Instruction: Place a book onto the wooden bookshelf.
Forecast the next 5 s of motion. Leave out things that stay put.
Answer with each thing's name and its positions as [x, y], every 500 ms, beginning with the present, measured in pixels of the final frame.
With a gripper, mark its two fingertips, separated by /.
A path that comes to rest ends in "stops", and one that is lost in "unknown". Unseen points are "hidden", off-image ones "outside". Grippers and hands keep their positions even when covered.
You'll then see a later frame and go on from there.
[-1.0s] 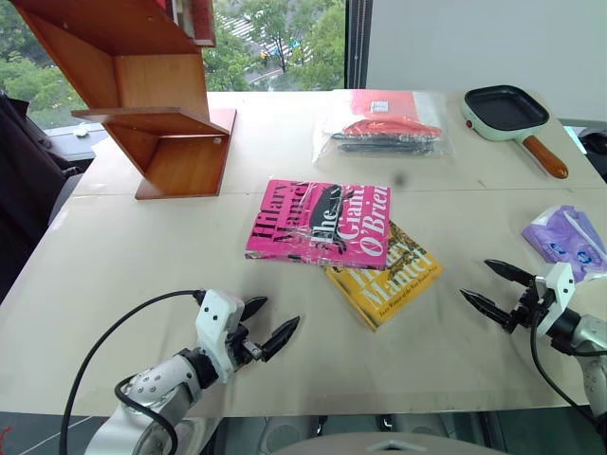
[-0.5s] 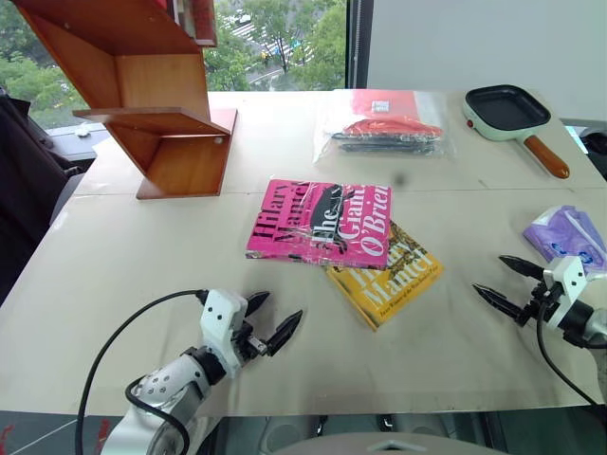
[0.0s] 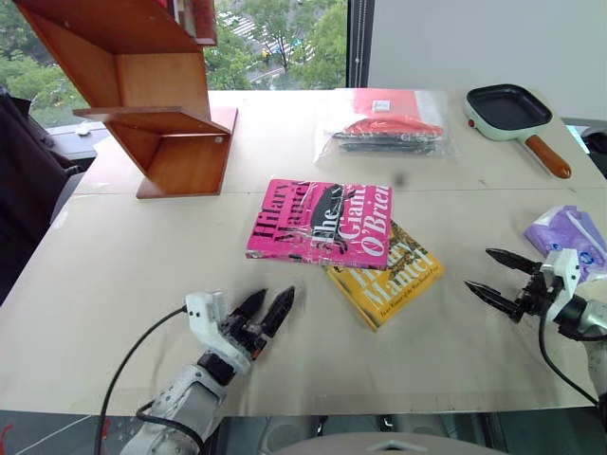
pink book: [321, 223] [326, 220] [333, 217] [339, 168] [308, 64] [213, 27] [150, 63] [141, 80] [155, 85] [165, 90] [171, 89]
left gripper: [267, 288]/[293, 286] [281, 259]/[284, 249] [302, 246]/[299, 223] [305, 186]/[308, 174] [278, 87]/[284, 69] [192, 53]/[196, 28] [135, 86]/[135, 65] [138, 99]/[138, 78] [140, 108]/[126, 63] [135, 119]/[91, 39] [133, 110]/[62, 24]
right gripper: [486, 249]/[464, 282] [496, 264]/[485, 319] [507, 270]/[489, 334] [498, 251]/[480, 313] [475, 222]/[463, 280] [455, 195]/[450, 249] [449, 166]/[443, 217] [450, 140]/[441, 186] [446, 139]/[434, 184] [446, 142]/[432, 186] [451, 162]/[434, 201]

